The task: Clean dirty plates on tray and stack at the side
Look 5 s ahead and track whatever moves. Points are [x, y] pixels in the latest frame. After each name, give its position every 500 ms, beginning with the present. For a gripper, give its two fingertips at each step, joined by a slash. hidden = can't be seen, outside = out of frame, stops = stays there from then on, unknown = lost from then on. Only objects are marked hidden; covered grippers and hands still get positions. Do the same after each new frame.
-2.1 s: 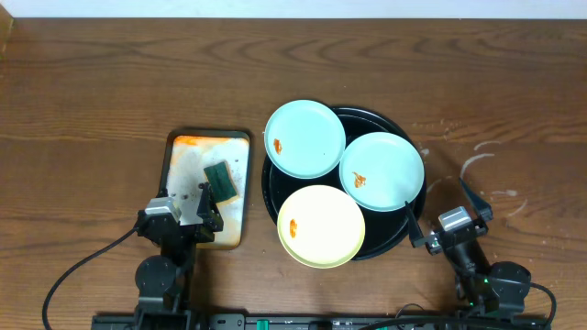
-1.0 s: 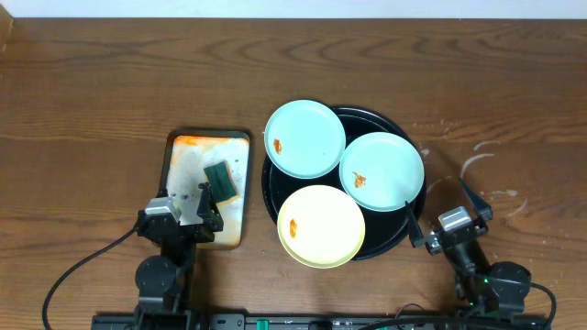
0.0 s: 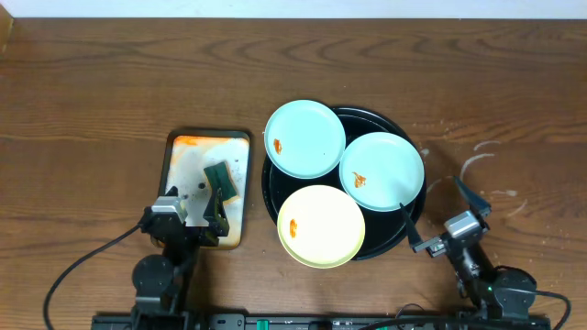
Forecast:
robot's left gripper: [176, 187]/[216, 186] [169, 164]/[213, 160] [190, 173]/[228, 163] [207, 186]/[228, 178] [213, 186]/[218, 184] [198, 177]/[211, 172] [200, 186]/[216, 180] [200, 189]/[217, 183] [196, 178]/[218, 168] [205, 183]/[213, 179] [198, 198]/[221, 188]
robot's right gripper: [403, 202]/[452, 177] [413, 160]/[459, 137] [393, 130]/[423, 127] [394, 144]/[421, 147] [386, 149]/[412, 150] stops

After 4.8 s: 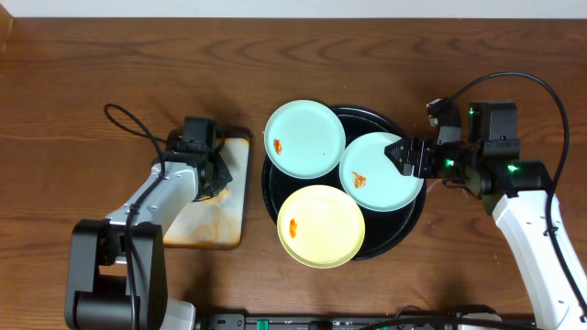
green and yellow sponge: [212, 186] [210, 184] [210, 184] [210, 184] [210, 186] [210, 193] [215, 172] [255, 153] [318, 163] [361, 171] [371, 177]
robot's left gripper: [204, 184]/[215, 178] [198, 168]/[222, 158] [209, 183]/[233, 178] [199, 179]/[217, 175] [203, 183]/[214, 181] [207, 187]/[209, 187] [206, 169]/[209, 168] [261, 133]/[263, 133] [342, 140]/[344, 140] [368, 168]/[370, 168] [375, 169]/[377, 169]
robot's right gripper: [387, 150]/[412, 150] [386, 149]/[412, 150] [386, 149]/[412, 150] [386, 150]/[412, 151] [386, 150]/[412, 151] [386, 150]/[412, 151] [386, 150]/[412, 151] [408, 154]/[423, 156] [418, 165]/[426, 167] stops

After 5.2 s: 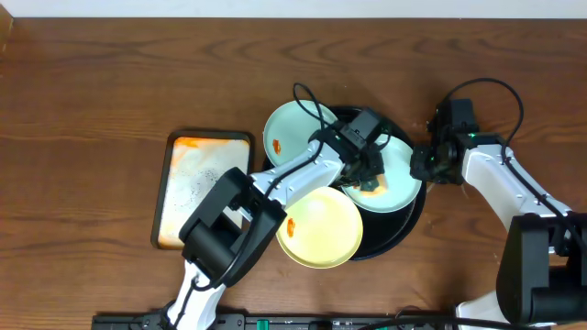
green and yellow sponge: [371, 181] [351, 181] [348, 179] [348, 179] [348, 179] [348, 179] [346, 178] [338, 171] [328, 149] [265, 158] [195, 170]
light blue plate: [380, 173] [377, 173] [372, 173] [372, 173] [372, 173] [372, 173] [371, 173] [377, 171] [395, 158] [390, 163] [396, 149]
robot's left gripper: [369, 173]/[371, 172] [344, 173]/[346, 173] [343, 168]/[346, 168] [342, 168]/[344, 167] [342, 167]/[344, 167] [342, 167]/[344, 167] [340, 166]/[343, 166] [334, 159]/[336, 159] [323, 134]/[326, 134] [253, 143]/[256, 143] [188, 159]/[190, 158]
robot's right gripper: [419, 169]/[424, 170] [420, 171]/[424, 172] [406, 171]/[417, 172] [403, 173]/[410, 175] [397, 180]/[405, 182] [411, 174]/[421, 176] [409, 174]/[409, 174] [418, 171]/[418, 171] [440, 156]/[440, 156] [435, 153]/[435, 153] [434, 136]/[434, 136]

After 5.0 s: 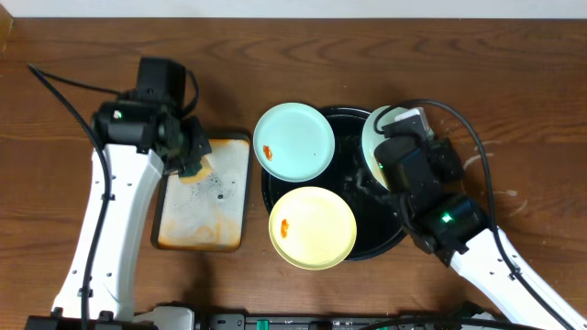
green and yellow sponge: [194, 168] [202, 182] [204, 183] [206, 186] [209, 193] stops
light blue plate: [395, 149] [404, 152] [405, 153] [404, 152] [404, 152] [404, 152] [405, 149] [409, 145] [430, 151] [461, 163] [492, 175]
robot's left gripper: [187, 156]/[189, 155] [194, 170]/[197, 169] [194, 169]/[197, 168] [202, 181]/[204, 180] [207, 192]/[209, 191] stops
robot's right gripper: [434, 137]/[434, 137] [431, 133]/[431, 133] [432, 132]/[432, 132] [431, 131]/[431, 131] [431, 131]/[431, 131] [431, 131]/[431, 131] [431, 130]/[431, 130] [443, 134]/[443, 134] [498, 150]/[498, 150] [546, 191]/[546, 191] [523, 164]/[536, 178]

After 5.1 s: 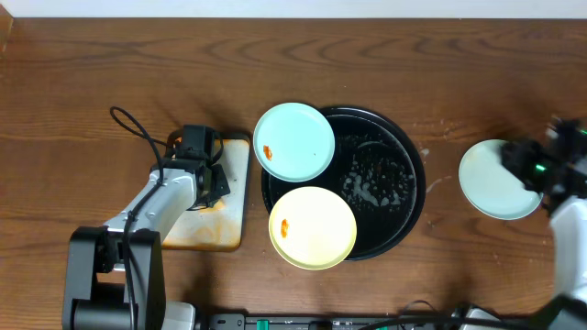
light blue plate: [294, 142] [294, 142] [294, 142] [295, 143] [299, 145] [319, 143] [325, 148] [326, 153] [334, 157] [347, 160] [351, 159]
robot's right gripper: [491, 140]/[503, 149] [348, 125]/[357, 123] [329, 129]/[338, 126] [332, 133]/[336, 131] [333, 135]/[333, 135] [365, 131]/[365, 131] [371, 138]/[385, 137] [356, 146]/[366, 142] [370, 142]/[370, 142] [391, 161]/[391, 161] [385, 147]/[398, 149]

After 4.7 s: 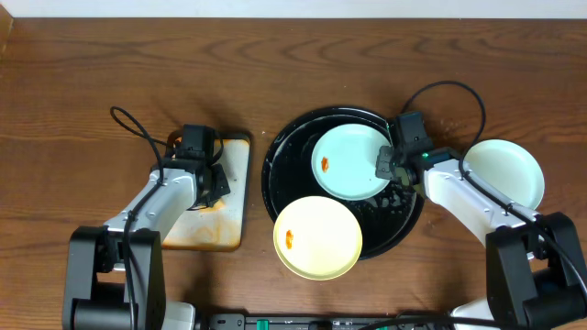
green and yellow sponge: [211, 196] [211, 196] [212, 200] [213, 191] [211, 201] [241, 161] [294, 129] [332, 155] [336, 165] [331, 162] [321, 157]
robot's left gripper: [208, 191]/[210, 190] [208, 193]/[210, 192] [209, 193]/[212, 193] [209, 180]/[212, 180] [210, 199]/[213, 198] [218, 153]/[221, 152] [307, 119]/[309, 119] [337, 147]/[339, 147] [339, 158]/[341, 158] [320, 151]/[322, 151] [306, 140]/[308, 140]
robot's right gripper: [393, 162]/[393, 162] [388, 148]/[402, 148] [387, 150]/[400, 150] [386, 154]/[399, 153] [386, 157]/[399, 157] [383, 160]/[396, 160] [389, 154]/[401, 155] [390, 154]/[395, 155] [391, 155]/[391, 155] stops

